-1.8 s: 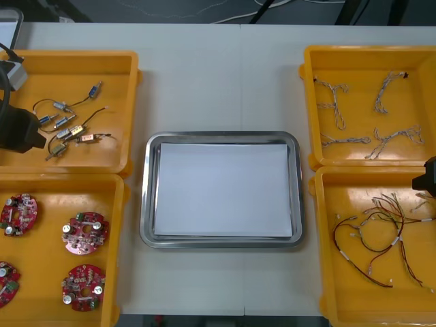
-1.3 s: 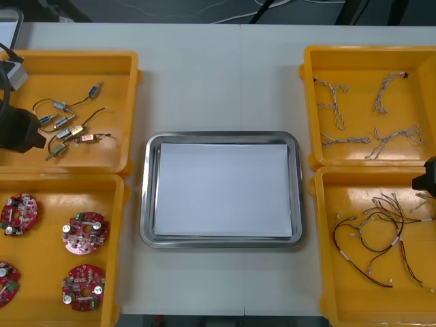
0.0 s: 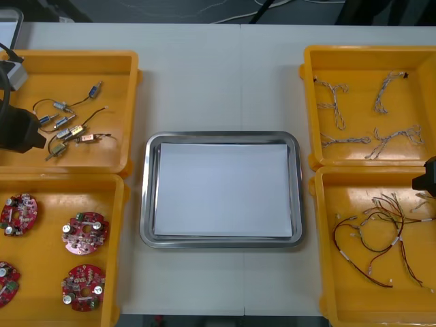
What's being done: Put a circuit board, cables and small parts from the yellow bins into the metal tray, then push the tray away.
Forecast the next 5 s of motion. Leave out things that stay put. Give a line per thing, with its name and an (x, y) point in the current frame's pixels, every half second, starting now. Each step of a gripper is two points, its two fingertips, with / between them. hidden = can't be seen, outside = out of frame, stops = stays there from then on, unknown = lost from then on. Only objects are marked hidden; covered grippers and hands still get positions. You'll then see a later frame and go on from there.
robot's left gripper: (43, 144)/(17, 140) (43, 144)/(17, 140) (43, 144)/(17, 140) (43, 144)/(17, 140) (43, 144)/(17, 140) (46, 158)/(22, 154) outside outside outside outside outside
robot's right gripper: (414, 186)/outside (414, 186)/outside (414, 186)/outside (414, 186)/outside (414, 186)/outside (414, 192)/outside (413, 213)/outside (409, 225)/(431, 246) (398, 224)/(417, 245) (390, 223)/(408, 243) (388, 229)/(405, 249)

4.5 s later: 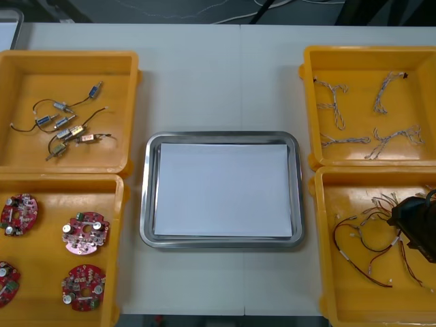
multicoloured wire cable: (386, 233) (386, 233) (386, 233) (386, 233) (385, 232) (383, 230) (381, 228) (388, 220) (401, 207) (396, 186) (388, 163)
robot's left gripper: outside outside outside (2, 273)/outside (9, 271)/outside (12, 278)/outside (19, 279)/outside (17, 279)/outside (21, 274)/(1, 295) (13, 283)/(8, 289) (13, 283)/(10, 286)
robot's right gripper: (390, 223)/(408, 243) (388, 229)/(405, 249) (382, 231)/(398, 250) (377, 230)/(392, 250) (377, 235)/(388, 249) (382, 241)/(382, 242) (381, 240)/(381, 240) (391, 227)/(391, 228) (407, 222)/(408, 223) (411, 192)/(412, 192) (398, 171)/(399, 171)

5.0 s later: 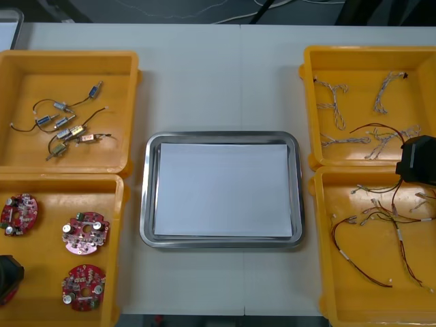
red round circuit board: (3, 283) (4, 263) (8, 222) (37, 188) (54, 167) hidden hidden hidden hidden hidden hidden
multicoloured wire cable: (388, 163) (386, 163) (388, 176) stops
robot's left gripper: (13, 283)/(10, 286) (20, 261)/(17, 264) (23, 223)/(20, 225) (47, 194)/(44, 195) (84, 178)/(81, 178) (121, 175)/(118, 176) (150, 183)/(147, 184) (156, 204)/(153, 203) (171, 202)/(168, 202) (185, 211)/(182, 211) (188, 213)/(185, 213)
robot's right gripper: (398, 171)/(399, 171) (396, 170)/(397, 171) (399, 182)/(399, 182) stops

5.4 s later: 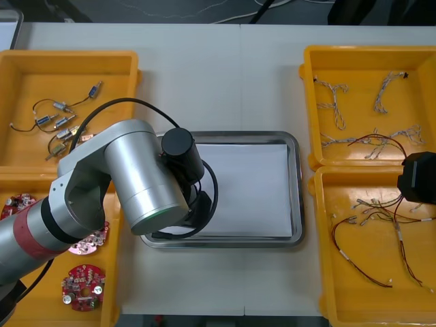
multicoloured wire cable: (389, 176) (389, 176) (389, 176) (389, 176) (389, 176) (389, 176) (386, 185) (379, 211) (348, 219) (317, 227) (289, 221)
robot's left gripper: (188, 216)/(185, 215) (188, 220)/(185, 220) (191, 222)/(181, 220) (199, 222)/(177, 219) (186, 207)/(162, 207) (154, 163)/(130, 168) (110, 135)/(85, 139) (76, 136)/(51, 136) (55, 130)/(31, 128) (53, 126)/(30, 123) (44, 122)/(21, 114)
robot's right gripper: (400, 184)/(400, 184) (400, 184)/(400, 184) (400, 184)/(400, 184) (400, 184)/(400, 184) (400, 184)/(400, 184) (400, 184)/(400, 184) (399, 185)/(400, 185) (389, 215)/(389, 215) (351, 225)/(352, 224) (321, 225)/(321, 224) (298, 210)/(298, 209)

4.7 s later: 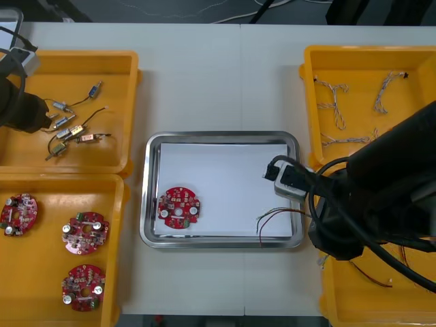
multicoloured wire cable: (305, 230) (278, 216) (265, 217) (258, 222) (246, 219) stops
robot's left gripper: (49, 124)/(26, 118) (44, 124)/(22, 116) (48, 133)/(29, 125) (64, 147)/(47, 138) (62, 154)/(47, 143) (59, 149)/(43, 139) (61, 151)/(45, 140) (73, 150)/(58, 139) (75, 154)/(60, 143) (77, 156)/(63, 145) (71, 151)/(67, 148)
robot's right gripper: (315, 223)/(316, 222) (284, 202)/(284, 201) (267, 201)/(267, 200) (261, 210)/(261, 210) (253, 222)/(251, 206) (258, 222)/(255, 200) (267, 205)/(272, 184) (280, 175)/(297, 162) (318, 157)/(340, 152) (356, 154)/(380, 152) (375, 150)/(400, 150)

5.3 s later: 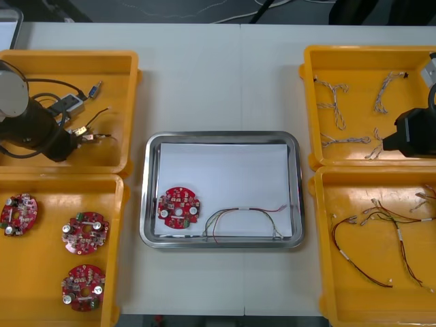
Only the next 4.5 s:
small metal solenoid with wire: hidden (54, 150) (51, 139) (72, 129) (106, 129) (133, 136) hidden hidden hidden hidden
robot's left gripper: (70, 150)/(67, 148) (61, 151)/(57, 148) (55, 137)/(51, 134) (68, 119)/(62, 118) (115, 121)/(109, 120) (146, 143)/(140, 142) (161, 156)/(156, 155) (168, 161)/(163, 160) (171, 164)/(166, 162) (175, 165)/(170, 163)
robot's right gripper: (385, 147)/(410, 148) (399, 143)/(424, 147) (406, 130)/(431, 136) (394, 125)/(417, 130) (401, 113)/(424, 120) (411, 112)/(433, 121) (400, 115)/(417, 128) (397, 123)/(413, 136) (387, 129)/(402, 143) (386, 130)/(399, 144)

